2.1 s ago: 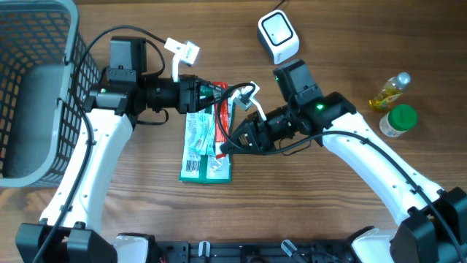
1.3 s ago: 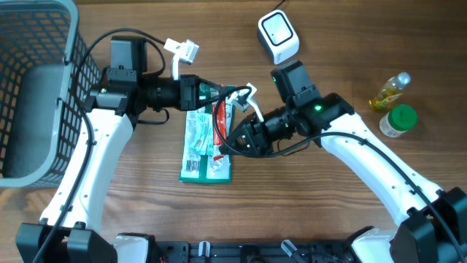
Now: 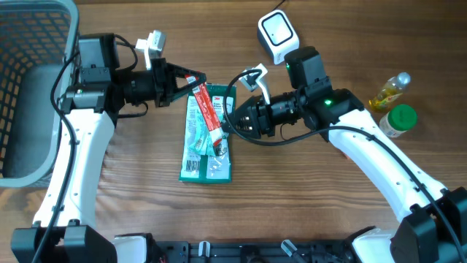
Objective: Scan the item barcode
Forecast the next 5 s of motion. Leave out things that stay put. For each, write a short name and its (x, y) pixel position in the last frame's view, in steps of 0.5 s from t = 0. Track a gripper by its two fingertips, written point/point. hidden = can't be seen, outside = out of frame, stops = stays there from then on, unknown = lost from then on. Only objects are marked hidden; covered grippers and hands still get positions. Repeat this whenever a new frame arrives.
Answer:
red stick packet: (206, 110) (205, 107) (198, 104) (198, 104) (198, 104) (198, 103) (204, 101) (211, 99) (219, 97) (223, 95) (223, 95)
robot's left gripper: (203, 78)/(203, 78) (203, 76)/(203, 76) (195, 73)/(195, 73) (195, 74)/(195, 74) (195, 74)/(195, 74) (195, 74)/(195, 74) (172, 69)/(180, 62) (145, 93)/(170, 72) stops
robot's right gripper: (224, 128)/(226, 121) (216, 136)/(217, 130) (215, 133)/(216, 127) (214, 132)/(215, 126) (211, 133)/(211, 128) (210, 130)/(210, 129) (216, 126)/(216, 125) (222, 124)/(222, 124) (224, 123)/(225, 123) (229, 120)/(230, 120) (230, 120)/(230, 120)

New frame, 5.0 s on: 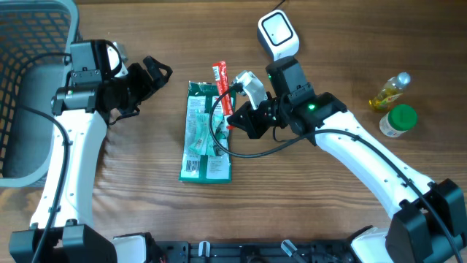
red stick packet: (223, 95) (256, 80) (282, 44) hidden hidden hidden (290, 37) hidden hidden hidden hidden
robot's right gripper: (230, 120)/(230, 120) (256, 115)/(256, 115) (305, 62)/(305, 61) (307, 62)/(307, 62) (308, 43)/(309, 42) (308, 49)/(308, 48) (305, 52)/(305, 51) (314, 60)/(314, 59) (343, 98)/(343, 98) (348, 138)/(349, 138) (355, 140)/(356, 140)

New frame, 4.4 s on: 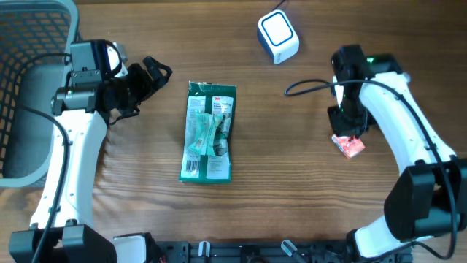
red stick packet: hidden hidden (360, 134) (362, 134) (363, 134) (364, 131) (364, 122) stops
robot's left gripper: (143, 94)/(169, 73) (143, 94)/(169, 73) (143, 94)/(169, 73) (143, 94)/(169, 73) (143, 94)/(169, 73) (143, 94)/(169, 73) (143, 94)/(169, 73) (142, 88)/(167, 67) (142, 101)/(168, 80) (159, 112)/(165, 108) (184, 134)/(198, 129)
robot's right gripper: (349, 135)/(350, 135) (355, 139)/(355, 139) (343, 139)/(357, 135) (328, 141)/(328, 141) (338, 148)/(338, 148) (300, 132)/(303, 133) (255, 128)/(261, 130) (231, 130)/(250, 134) (235, 128)/(256, 132) stops

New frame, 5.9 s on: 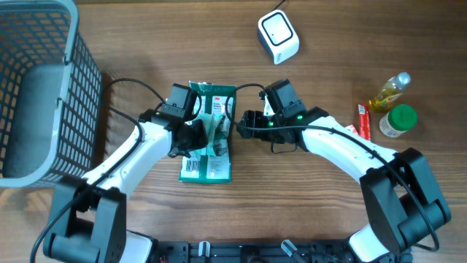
small mint-green pouch: (205, 134) (204, 134) (214, 119) (233, 147) (235, 155) (235, 157) (233, 157) (242, 146) (246, 143) stops
robot's left gripper: (192, 143)/(203, 140) (199, 143)/(199, 143) (207, 128)/(207, 128) (232, 140)/(232, 140) (224, 145)/(229, 145) (225, 169)/(236, 170) (229, 171)/(229, 171) (238, 156)/(238, 156) stops
robot's right gripper: (238, 128)/(260, 132) (238, 128)/(259, 132) (230, 121)/(246, 123) (235, 119)/(248, 121) (241, 126)/(257, 129) (245, 127)/(262, 130) (246, 127)/(263, 130) (250, 124)/(263, 128) (246, 122)/(255, 125) (250, 127)/(253, 128) (252, 126)/(252, 126)

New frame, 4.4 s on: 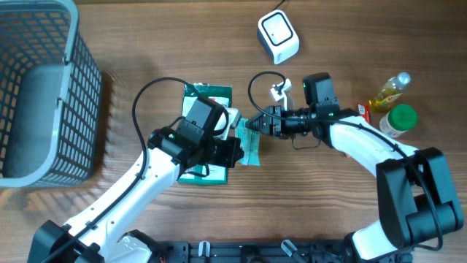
small mint-green pouch: (247, 142) (247, 141) (255, 139) (262, 137) (265, 136) (265, 136) (265, 137) (266, 138) stops
robot's left gripper: (241, 154)/(241, 154) (240, 153)/(240, 153) (232, 155)/(232, 155) (228, 145)/(230, 145) (251, 139)/(251, 139) (259, 150)/(259, 150) (257, 147)/(257, 147) stops
robot's right gripper: (247, 125)/(255, 128) (251, 126)/(252, 126) (261, 128)/(262, 128) (268, 122)/(281, 125) (273, 114)/(274, 114) (268, 130)/(268, 130) (264, 146)/(264, 146) (267, 147)/(267, 148) (277, 153)/(278, 153) (276, 126)/(277, 126) (283, 133)/(283, 133)

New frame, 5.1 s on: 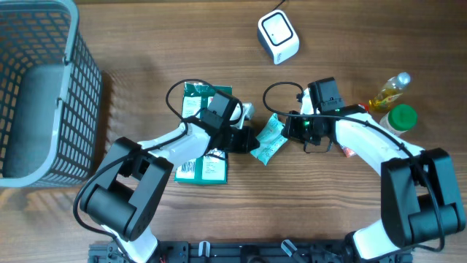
small mint-green pouch: (269, 139) (269, 139) (268, 139) (268, 139) (268, 139) (269, 138) (272, 138) (277, 139) (282, 139) stops
robot's left gripper: (257, 145)/(257, 145) (257, 145)/(257, 145) (257, 145)/(257, 145) (242, 120)/(242, 120) (262, 134)/(262, 134) (260, 134)/(260, 134) (244, 118)/(244, 118) (240, 130)/(240, 130) (258, 144)/(258, 144) (260, 145)/(260, 145) (254, 145)/(254, 145)
robot's right gripper: (283, 133)/(283, 133) (286, 133)/(286, 133) (286, 133)/(286, 133) (287, 133)/(287, 133) (287, 133)/(287, 133) (287, 132)/(287, 133) (283, 130)/(291, 133) (280, 119)/(301, 125) (287, 124)/(312, 130) (286, 126)/(310, 132) (283, 124)/(307, 129)

